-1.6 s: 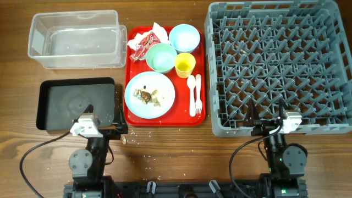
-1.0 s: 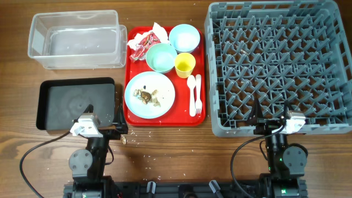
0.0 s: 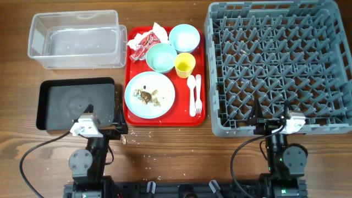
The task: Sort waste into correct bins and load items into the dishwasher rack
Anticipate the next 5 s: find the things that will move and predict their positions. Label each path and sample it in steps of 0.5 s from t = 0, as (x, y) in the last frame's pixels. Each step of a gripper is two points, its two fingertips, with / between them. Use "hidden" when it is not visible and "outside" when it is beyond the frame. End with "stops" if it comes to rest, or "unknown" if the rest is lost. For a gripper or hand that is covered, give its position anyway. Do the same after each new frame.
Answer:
robot's left gripper: (92, 106)/(119, 105) (92, 106)/(119, 105) (92, 106)/(119, 105) (92, 106)/(119, 105) (92, 106)/(119, 105) (92, 106)/(119, 105) (92, 106)/(119, 105) (92, 106)/(119, 105) (95, 106)/(120, 105) (112, 99)/(135, 110) (123, 79)/(147, 82)
robot's right gripper: (257, 99)/(285, 101) (257, 99)/(285, 101) (257, 99)/(285, 101) (257, 99)/(285, 101) (257, 99)/(285, 101) (258, 98)/(285, 99) (259, 96)/(263, 100) (257, 50)/(274, 61) (271, 42)/(291, 56) (289, 70)/(313, 89) (276, 76)/(300, 92)

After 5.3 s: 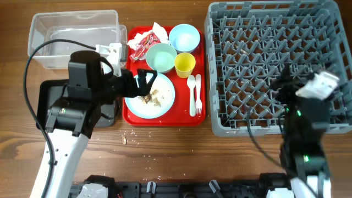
red snack wrapper: (144, 46) (144, 46) (144, 46) (144, 46) (144, 46) (144, 46) (144, 47) (146, 39) (121, 27) (87, 29) (94, 45)
crumpled white napkin: (157, 35) (157, 35) (157, 35) (157, 35) (157, 35) (157, 34) (157, 34) (155, 24) (121, 20) (73, 36) (71, 51)
robot's left gripper: (130, 72)/(155, 74) (129, 73)/(155, 74) (127, 62)/(153, 64) (125, 29)/(155, 30) (138, 8)/(163, 10) (142, 26)/(156, 29) (143, 39)/(153, 41) (146, 38)/(146, 38) (119, 5)/(119, 5) (68, 20)/(68, 19) (119, 11)/(132, 1)
robot's right gripper: (287, 64)/(319, 77) (299, 87)/(340, 89) (275, 107)/(311, 112) (267, 125)/(299, 128) stops

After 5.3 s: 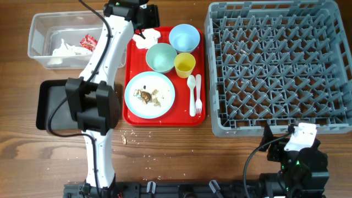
crumpled white napkin: (146, 38) (147, 38) (150, 38) (119, 30) (77, 43) (86, 44) stops
robot's left gripper: (139, 20)/(156, 19) (137, 35)/(151, 38) (146, 39)/(148, 40) (114, 4)/(114, 4) (57, 41)/(68, 15) (41, 57)/(55, 30) (23, 73)/(38, 45) stops
robot's right gripper: (267, 125)/(299, 128) (267, 125)/(299, 128) (267, 125)/(299, 128) (267, 125)/(299, 128) (267, 125)/(299, 128) (267, 125)/(299, 128) (267, 125)/(301, 127) (250, 113)/(278, 95) (235, 74)/(253, 53) (183, 81)/(210, 61) (152, 112)/(176, 90)

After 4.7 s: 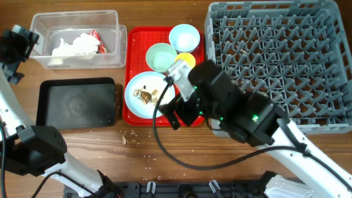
yellow cup: (185, 65) hidden (185, 65) (185, 65) (185, 65) (185, 65) (185, 65) hidden (259, 36) (249, 52) (252, 62)
robot's right gripper: (159, 108)/(183, 84) (150, 111)/(175, 91) (159, 81)/(179, 72) (174, 66)/(193, 60) (163, 60)/(189, 51) (170, 61)/(184, 57) (172, 68)/(177, 67) (178, 59)/(179, 59) (253, 34)/(253, 34) (254, 44)/(254, 44) (262, 56)/(262, 56)

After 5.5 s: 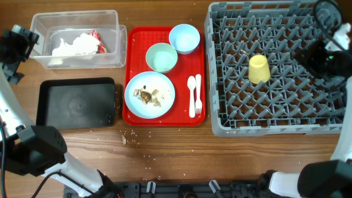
mint green bowl: (161, 58) (161, 58) (161, 58) hidden hidden (161, 58) (161, 58) (199, 43) (237, 28) (255, 27) (259, 34)
robot's right gripper: (294, 54)/(302, 60) (261, 56)/(262, 56) (262, 46)/(265, 47) (141, 68)/(159, 59) (140, 56)/(152, 50) (142, 64)/(154, 58) (146, 66)/(152, 63) (143, 47)/(143, 47) (266, 7)/(266, 7) (256, 20)/(256, 20) (272, 26)/(272, 28)

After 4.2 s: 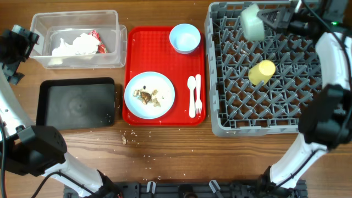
mint green bowl: (252, 23) (257, 30) (260, 36) stops
light blue bowl: (184, 38) (184, 38) (184, 38) (184, 38) (184, 38) (184, 38) hidden hidden hidden (241, 96) (240, 87)
robot's right gripper: (257, 14)/(257, 14) (262, 21)/(262, 22) (292, 15)/(297, 25) (199, 8)/(214, 9) (163, 41)/(180, 37) (170, 49)/(177, 45) (173, 47)/(173, 47) (216, 24)/(217, 24) (237, 71)/(237, 71) (246, 83)/(246, 83) (244, 77)/(244, 77)

